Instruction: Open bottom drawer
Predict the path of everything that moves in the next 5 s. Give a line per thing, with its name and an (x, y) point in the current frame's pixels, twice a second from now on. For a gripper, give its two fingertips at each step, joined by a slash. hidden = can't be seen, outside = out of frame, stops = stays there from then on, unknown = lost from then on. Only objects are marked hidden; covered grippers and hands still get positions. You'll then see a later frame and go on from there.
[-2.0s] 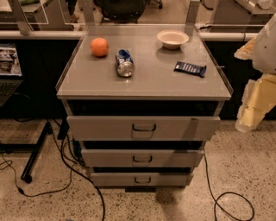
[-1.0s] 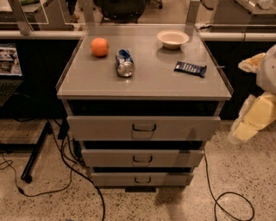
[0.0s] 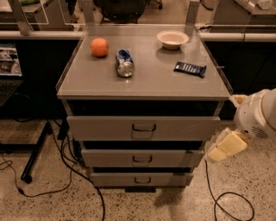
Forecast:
gripper with yellow padded fingers: (208, 159)/(230, 98) (208, 159)/(229, 102) (202, 175)/(227, 122) (194, 192)/(225, 145) (189, 197)/(221, 160) (187, 200)/(213, 165) (186, 206)/(212, 171) (184, 207)/(208, 177) (182, 206)/(204, 181) (182, 201)/(197, 184) (185, 194)/(189, 188)

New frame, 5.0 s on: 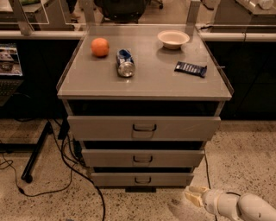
gripper with yellow padded fingers: (185, 194)/(189, 188) (185, 193)/(188, 189) (184, 189)/(186, 186) (182, 183)/(183, 180) (179, 178)/(181, 175) (178, 175)/(179, 172) (176, 171)/(177, 169) stops

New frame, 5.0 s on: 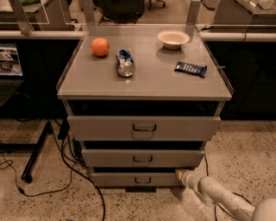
gray drawer with black handle: (142, 177) (142, 179) (142, 179) (142, 180) (142, 181) (142, 183) (142, 185) (143, 188) (143, 190) (143, 192) (143, 193)
gripper with yellow padded fingers: (176, 173)/(177, 171) (172, 172)/(173, 169) (172, 172)/(173, 169) (173, 173)/(174, 170) (176, 177)/(177, 174) (175, 179)/(176, 176) (176, 180)/(176, 177) (176, 183)/(177, 180) (177, 188)/(178, 185) (178, 192)/(179, 189) (179, 194)/(179, 191)

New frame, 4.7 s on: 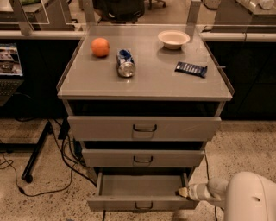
gray drawer with black handle: (143, 192) (143, 193) (143, 194) (143, 195) (143, 195) (143, 195) (143, 197) (143, 199) (144, 202) stops
gripper with yellow padded fingers: (179, 193)/(179, 189) (179, 194)/(179, 191) (179, 196)/(180, 193) (179, 197)/(180, 194) (178, 198)/(179, 195) (176, 199)/(177, 196) (174, 202)/(174, 199) (172, 205)/(173, 202) (169, 209)/(169, 205) (168, 209)/(168, 205) (166, 209)/(170, 204)

